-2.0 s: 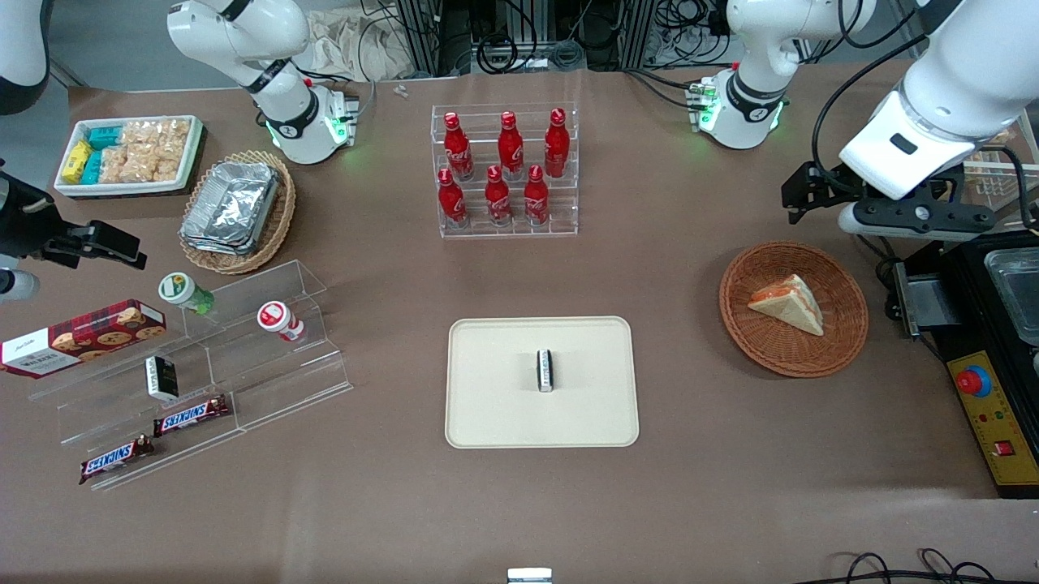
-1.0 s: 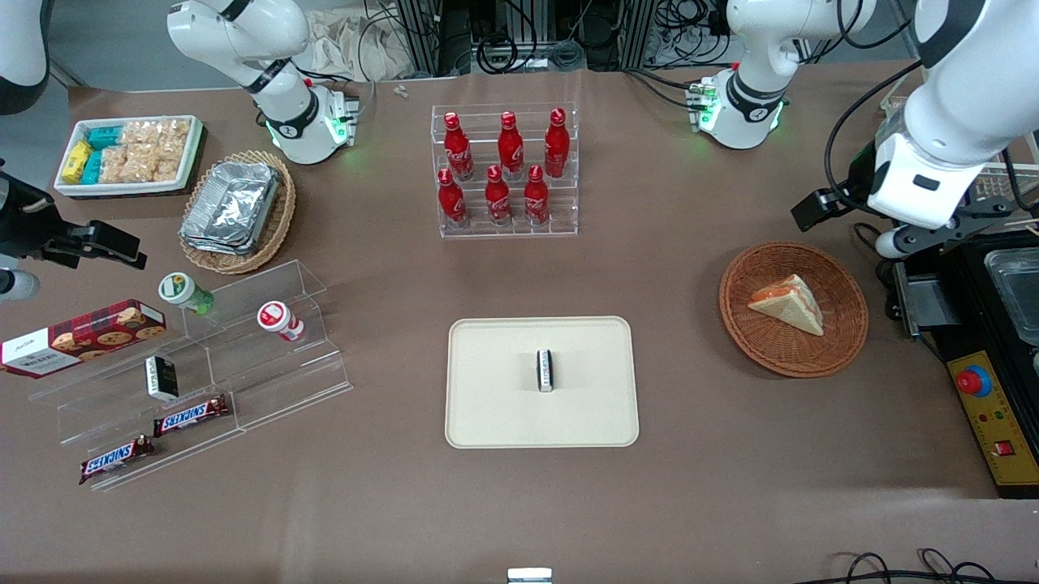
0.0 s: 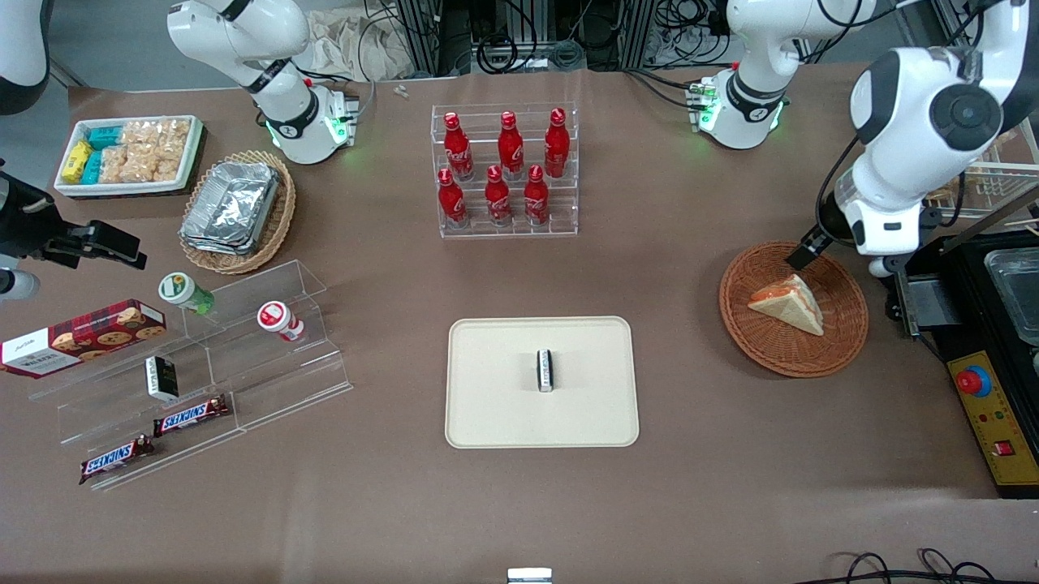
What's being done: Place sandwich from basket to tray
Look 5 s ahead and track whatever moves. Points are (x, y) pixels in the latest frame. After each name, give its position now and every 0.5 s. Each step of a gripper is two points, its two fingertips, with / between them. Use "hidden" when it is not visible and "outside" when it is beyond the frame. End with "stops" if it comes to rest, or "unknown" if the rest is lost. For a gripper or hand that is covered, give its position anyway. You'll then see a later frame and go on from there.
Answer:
triangular sandwich: (789, 303) (789, 303) (789, 303) (789, 303) (809, 292) (829, 279) (838, 278) (825, 280) (780, 279) (714, 279) (663, 298)
gripper: (794, 264)/(823, 229) (796, 292)/(819, 257) (790, 311)/(809, 277) (783, 316)/(800, 284) (787, 311)/(794, 297) (811, 285)/(817, 278) (834, 267)/(846, 264) (821, 261)/(833, 262) (768, 254)/(781, 256) (704, 255)/(716, 258) (656, 275)/(668, 278)

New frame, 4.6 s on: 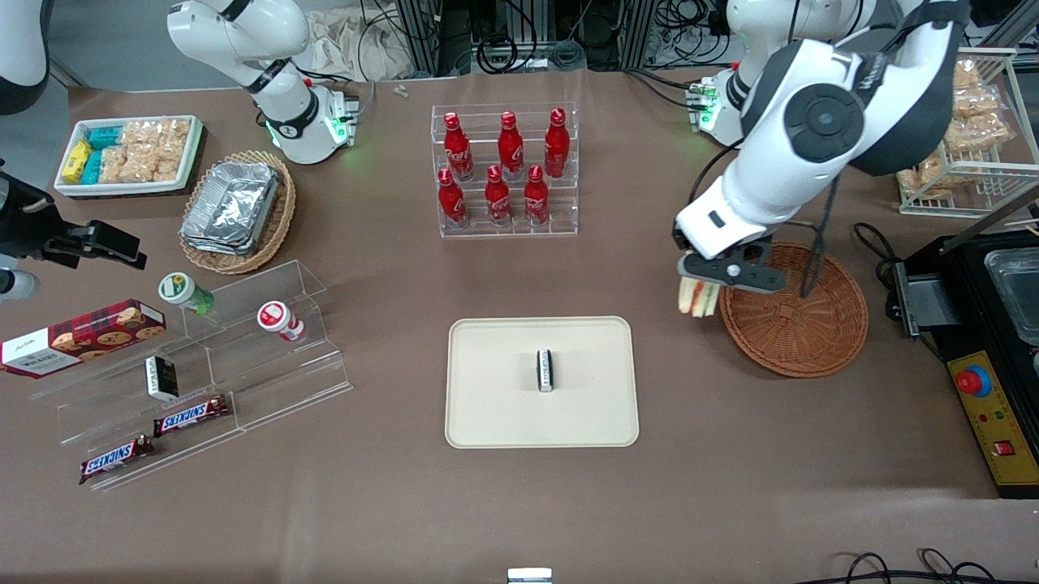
triangular sandwich: (701, 279) (654, 303) (635, 327) (620, 345) (616, 350) (613, 356) stops
gripper: (691, 257)/(703, 260) (650, 282)/(662, 284) (627, 319)/(637, 320) (615, 332)/(625, 333) (611, 340)/(620, 341) (606, 349)/(616, 350) (599, 352)/(622, 355) (589, 350)/(632, 356) (593, 350)/(638, 355) (597, 321)/(649, 321) (671, 275)/(730, 278)

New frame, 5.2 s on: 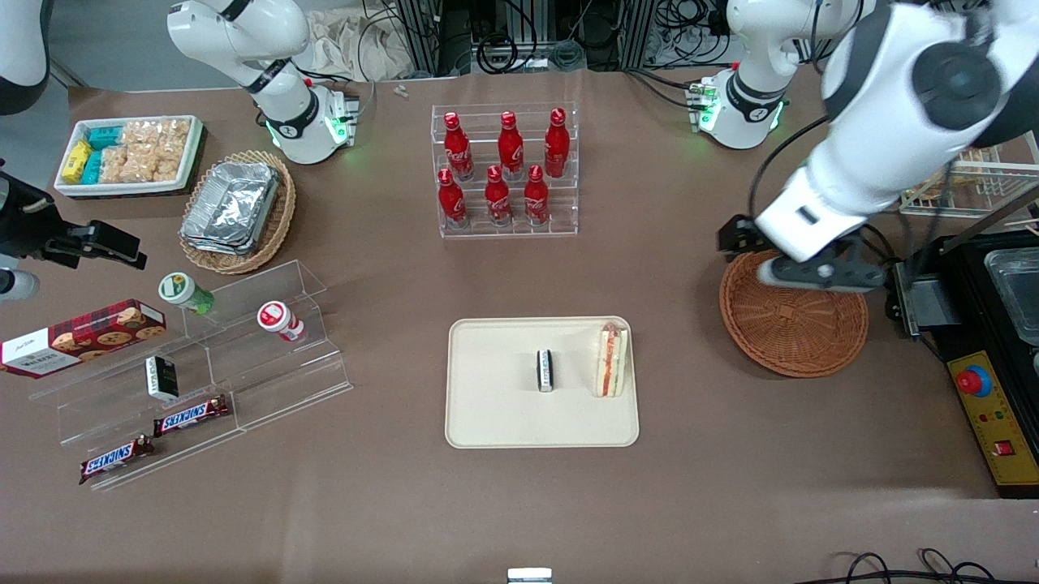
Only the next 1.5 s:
gripper: (725, 259)/(787, 264) (833, 220)/(896, 223) (836, 207)/(902, 211) (828, 227)/(896, 233)

